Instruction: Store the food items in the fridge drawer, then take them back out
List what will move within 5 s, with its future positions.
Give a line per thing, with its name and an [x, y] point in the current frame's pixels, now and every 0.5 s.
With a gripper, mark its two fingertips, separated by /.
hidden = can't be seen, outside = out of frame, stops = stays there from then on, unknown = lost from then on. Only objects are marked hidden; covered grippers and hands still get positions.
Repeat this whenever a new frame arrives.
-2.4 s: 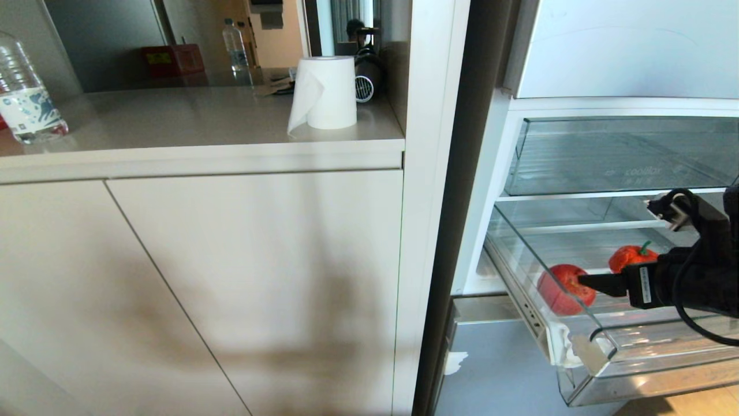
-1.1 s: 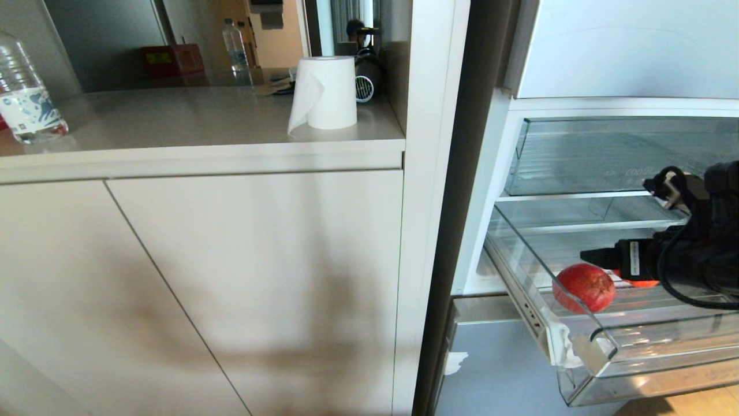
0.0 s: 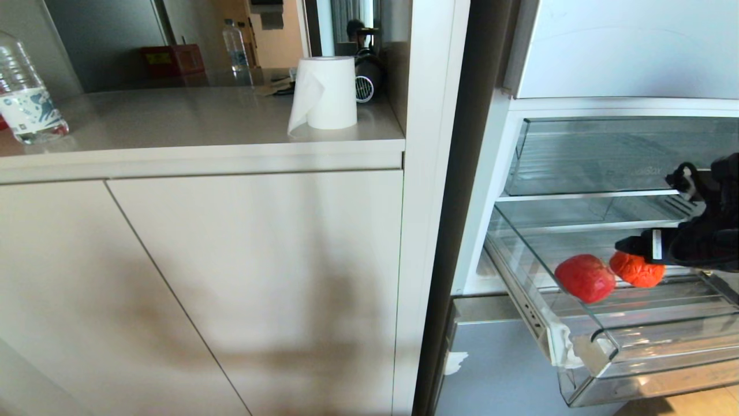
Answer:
red apple: [584, 278] [579, 282] [573, 285] [567, 284] [586, 278] [577, 272] stops
orange-red bell pepper: [637, 267] [637, 266] [636, 265] [636, 265] [637, 266] [637, 267] [637, 267] [636, 266] [638, 259] [647, 246] [702, 220]
robot's right gripper: [613, 243]/[682, 246] [598, 247]/[662, 249] [568, 272]/[621, 271] [560, 285]/[613, 283] [558, 258]/[616, 258] [591, 237]/[656, 240] [609, 239]/[675, 245] [600, 257]/[663, 263] [610, 263]/[649, 267] [628, 245]/[669, 249] [699, 215]/outside

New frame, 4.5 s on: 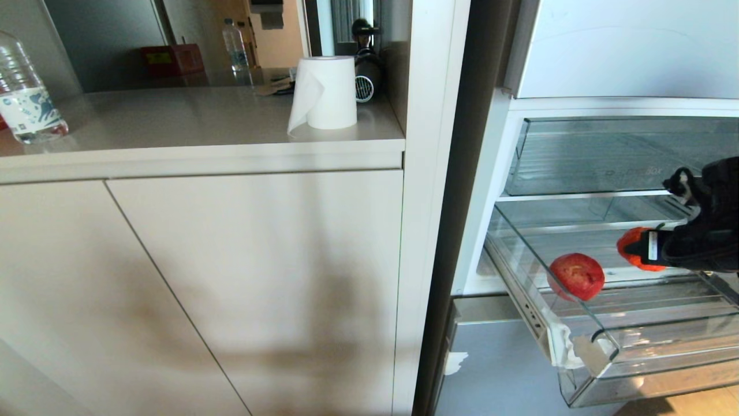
red apple: [576, 277] [576, 277] [576, 277] [576, 277] [576, 277] [519, 264] [450, 253] [372, 254] [314, 254] stops
orange-red bell pepper: [643, 248] [702, 220] hidden hidden [733, 413] [734, 413] [735, 413] [735, 413] [734, 414] hidden hidden
robot's right gripper: [625, 247]/[666, 251] [692, 217]/outside outside outside outside outside outside outside outside outside outside

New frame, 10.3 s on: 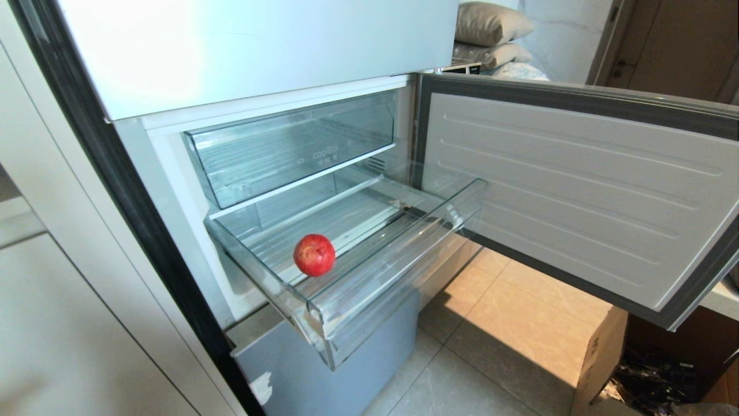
red apple: [314, 254] [358, 251] [416, 250] [489, 257] [506, 260] [506, 260] [506, 260] [506, 260] [506, 260] [506, 260] [514, 258]
robot's right gripper: outside outside outside outside outside outside [624, 219]/[625, 220] [548, 234]/[549, 234] [516, 234]/[517, 234] [507, 240]/[508, 240] [520, 241]/[520, 241]

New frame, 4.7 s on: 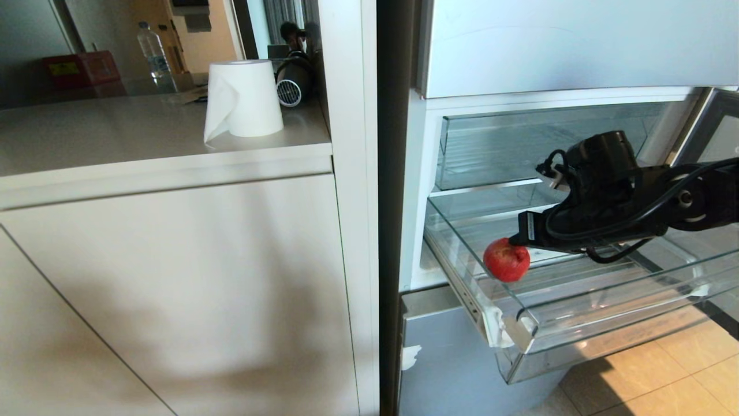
robot's right gripper: [508, 242]/[509, 242] [529, 240]/[530, 240] [550, 238]/[551, 239] [535, 235]/[537, 235] [513, 243]/[523, 244] [499, 257]/[535, 259] [490, 270]/[536, 272] [485, 274]/[535, 276] [494, 238]/[544, 247] [495, 240]/[545, 249] [496, 250]/[547, 257]

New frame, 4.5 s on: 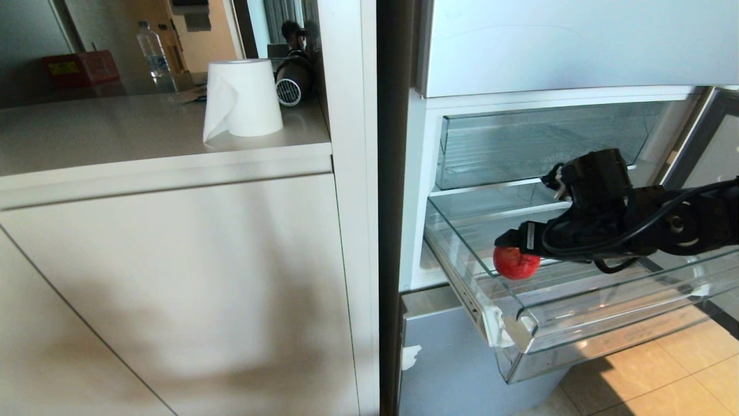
red apple: [516, 258] [518, 255] [519, 252] [524, 247] [567, 208] [696, 199] hidden [727, 414] stops
robot's right gripper: [495, 241]/[544, 250] [496, 250]/[547, 257] [499, 251]/[537, 256] [505, 239]/[537, 244] [554, 202]/[590, 209] outside outside outside outside stops

